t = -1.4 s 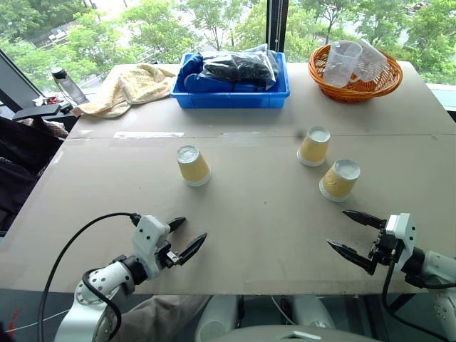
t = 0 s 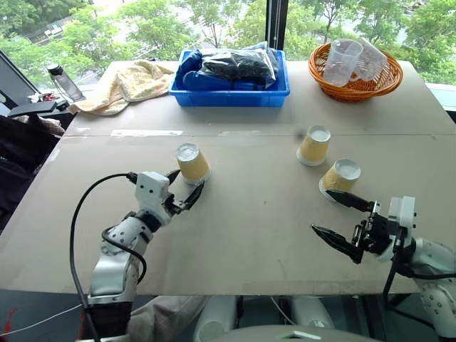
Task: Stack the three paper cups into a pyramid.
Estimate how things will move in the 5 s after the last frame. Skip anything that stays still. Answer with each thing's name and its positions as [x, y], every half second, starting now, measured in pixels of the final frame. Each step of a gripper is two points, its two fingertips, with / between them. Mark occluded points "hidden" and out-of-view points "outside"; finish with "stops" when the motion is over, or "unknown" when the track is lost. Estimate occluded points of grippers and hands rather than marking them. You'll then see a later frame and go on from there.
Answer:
yellow paper cup: [194, 166] [192, 161] [201, 164] [258, 207] stops
yellow paper cup: [339, 180] [339, 180] [339, 180] [339, 180] [339, 180] [339, 180] [336, 177] [332, 176] [335, 179] [332, 185] [307, 206]
left gripper: [180, 170]/[204, 181] [180, 151]/[206, 158] [192, 152]/[214, 157] [257, 189]/[272, 211] [255, 188]/[269, 222] [249, 164]/[262, 201] [243, 165]/[254, 205] [241, 165]/[251, 206] [240, 167]/[250, 207] [237, 168]/[247, 208] [230, 169]/[239, 210]
right gripper: [326, 191]/[311, 226] [320, 177]/[303, 212] [320, 174]/[301, 207] [330, 194]/[314, 228] [333, 194]/[315, 227] [374, 158]/[343, 175] [365, 156]/[337, 170] [352, 157]/[327, 172] [348, 160]/[324, 177] [339, 168]/[317, 186] [315, 190]/[296, 208]

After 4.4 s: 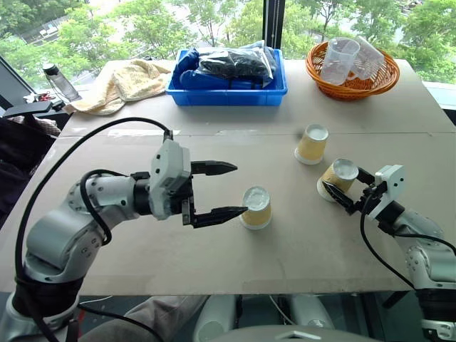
yellow paper cup: [337, 180] [312, 202] [294, 210] [290, 207] [298, 209] stops
yellow paper cup: [313, 145] [313, 145] [313, 145] [313, 145] [313, 145] [308, 144] [309, 142] [301, 150] [282, 183] [279, 188] [278, 190]
left gripper: [238, 167]/[248, 208] [231, 169]/[241, 210] [227, 170]/[236, 210] [224, 166]/[235, 206] [219, 142]/[235, 178] [215, 138]/[231, 173] [213, 142]/[229, 175] [214, 148]/[229, 183] [220, 154]/[231, 192] [221, 156]/[231, 194] [222, 158]/[232, 196]
right gripper: [344, 163]/[321, 182] [320, 186]/[300, 204] [300, 192]/[283, 214] [306, 183]/[291, 211] [330, 138]/[308, 158] [322, 125]/[300, 140] [317, 128]/[298, 139] [310, 130]/[291, 153] [286, 161]/[274, 190] [282, 162]/[272, 198] [283, 163]/[274, 203]

